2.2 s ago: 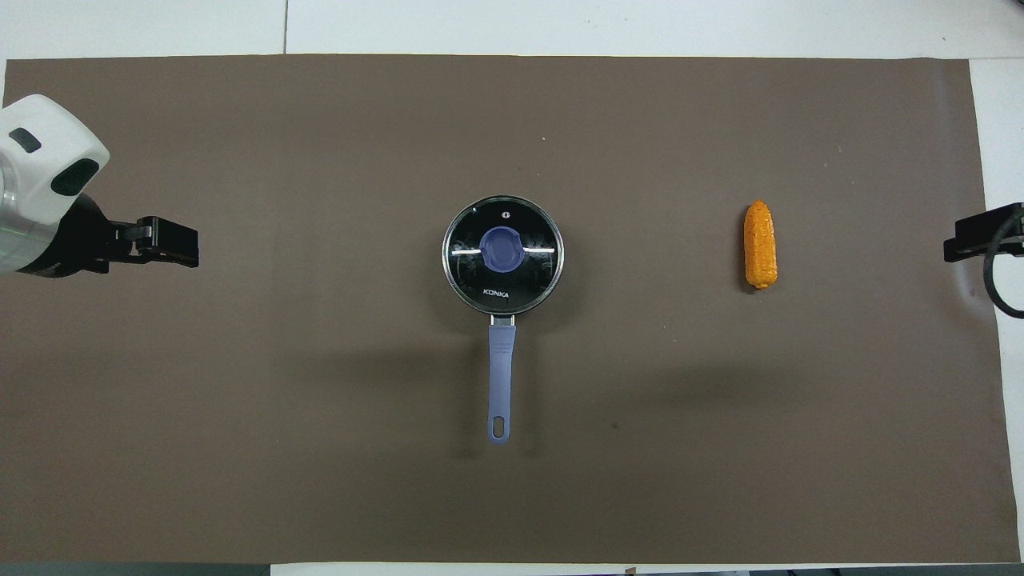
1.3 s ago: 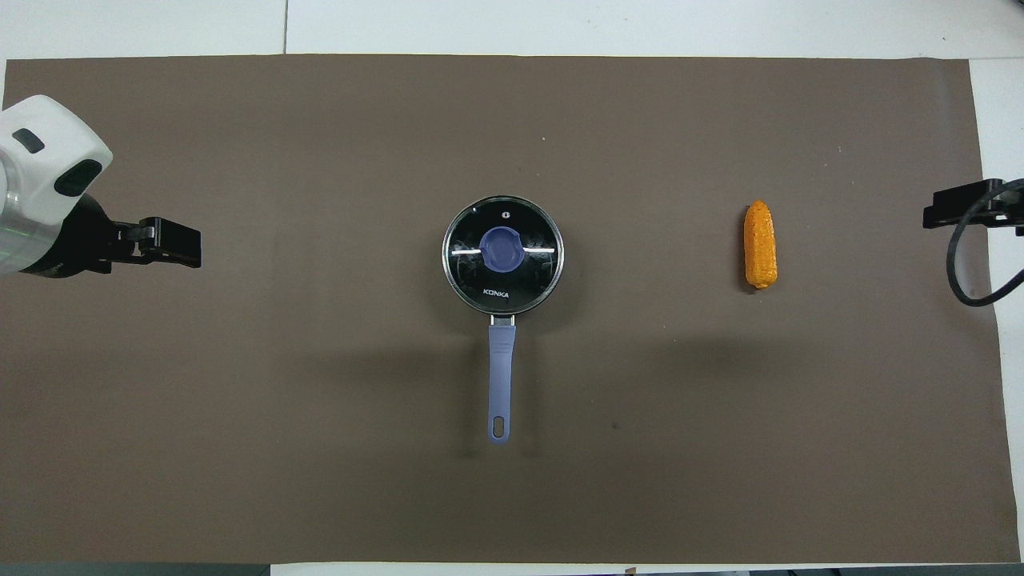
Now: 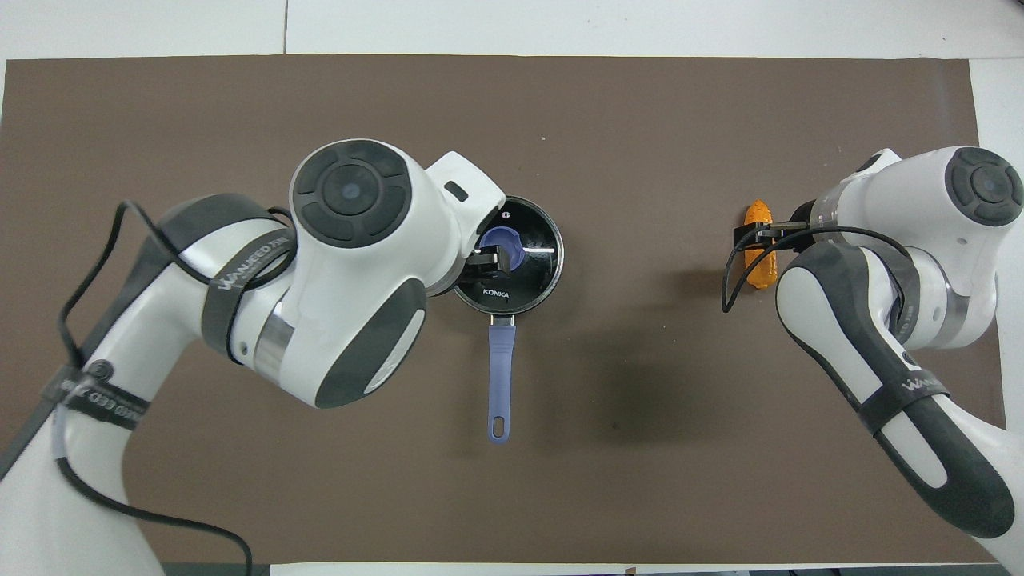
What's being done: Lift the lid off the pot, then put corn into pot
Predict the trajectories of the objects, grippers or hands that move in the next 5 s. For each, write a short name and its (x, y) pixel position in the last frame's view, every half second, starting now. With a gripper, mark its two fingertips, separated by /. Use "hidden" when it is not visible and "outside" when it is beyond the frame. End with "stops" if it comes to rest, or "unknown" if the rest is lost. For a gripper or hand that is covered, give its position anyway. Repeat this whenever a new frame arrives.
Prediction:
glass lid with blue knob: (502, 254) (502, 254) (502, 254) (502, 254) (502, 254) (502, 254) (502, 254) (502, 254) (502, 254) (497, 253) (423, 235)
yellow corn cob: (760, 245) (760, 245) (758, 244) (762, 238) (771, 228) (747, 227) (705, 224) (682, 221) (666, 221) (667, 218) (619, 226)
robot's left gripper: (478, 270)/(407, 274) (529, 260)/(463, 270) (537, 254)/(474, 266) (534, 248)/(471, 262) (532, 244)/(470, 256) (533, 245)/(471, 257) (530, 245)/(471, 256) (523, 248)/(480, 255) (522, 249)/(482, 256) (517, 247)/(475, 253) (465, 238)/(419, 242)
robot's right gripper: (793, 243)/(739, 243) (783, 254)/(735, 254) (774, 254)/(737, 254) (768, 252)/(745, 252) (790, 236)/(764, 236) (748, 237)/(721, 237) (703, 237)/(675, 236) (702, 235)/(674, 234) (680, 233)/(652, 234) (681, 232)/(653, 232) (668, 227)/(639, 228)

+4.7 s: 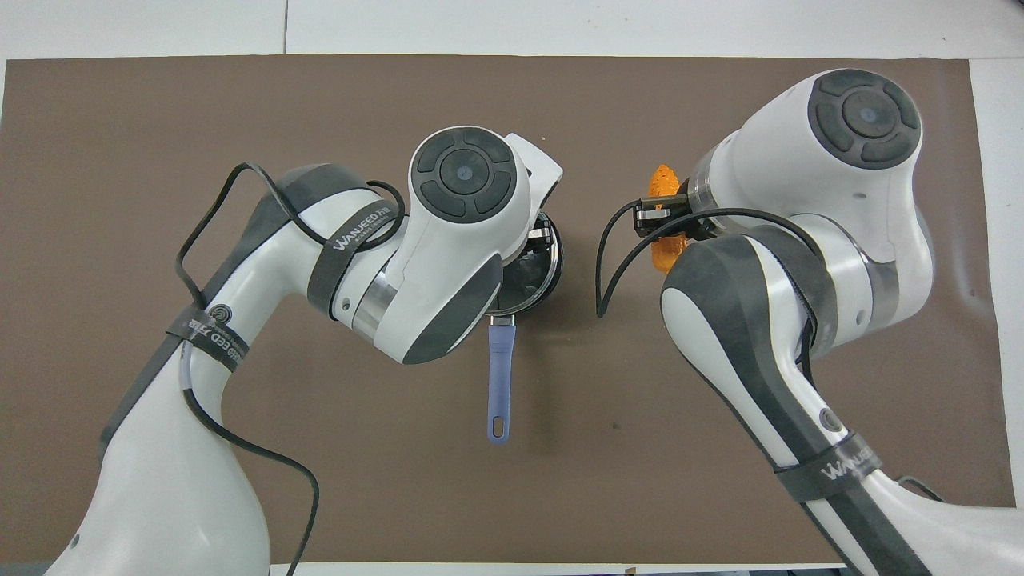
glass lid with blue knob: (494, 251) (390, 227) (286, 205) (210, 214) (215, 249) (231, 271) stops
yellow corn cob: (667, 218) (597, 230) (528, 241) (501, 240) (502, 251) (505, 255) stops
robot's left gripper: (513, 247)/(470, 253) (425, 227)/(379, 229) (302, 201)/(254, 199) (202, 209)/(158, 203) (220, 250)/(181, 244) (237, 273)/(200, 267) (245, 274)/(193, 265) (219, 251)/(156, 238) (172, 237)/(97, 230) (128, 260)/(40, 260) (149, 269)/(62, 273)
robot's right gripper: (681, 232)/(653, 233) (650, 229)/(620, 229) (549, 248)/(520, 246) (527, 243)/(500, 239) (521, 258)/(496, 256) (521, 263)/(497, 260) (536, 257)/(487, 252) (620, 217)/(551, 207) (829, 220)/(745, 212) (954, 254)/(861, 246) (987, 279)/(897, 269)

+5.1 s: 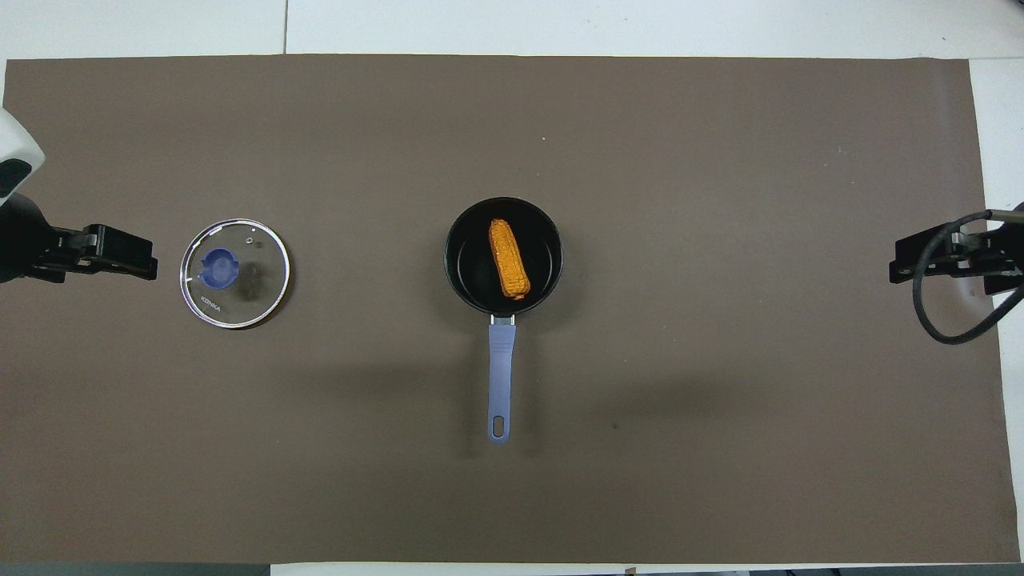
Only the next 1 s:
robot's right gripper: (987, 284)/(897, 273) (1022, 281)/(934, 274) outside/(962, 274)

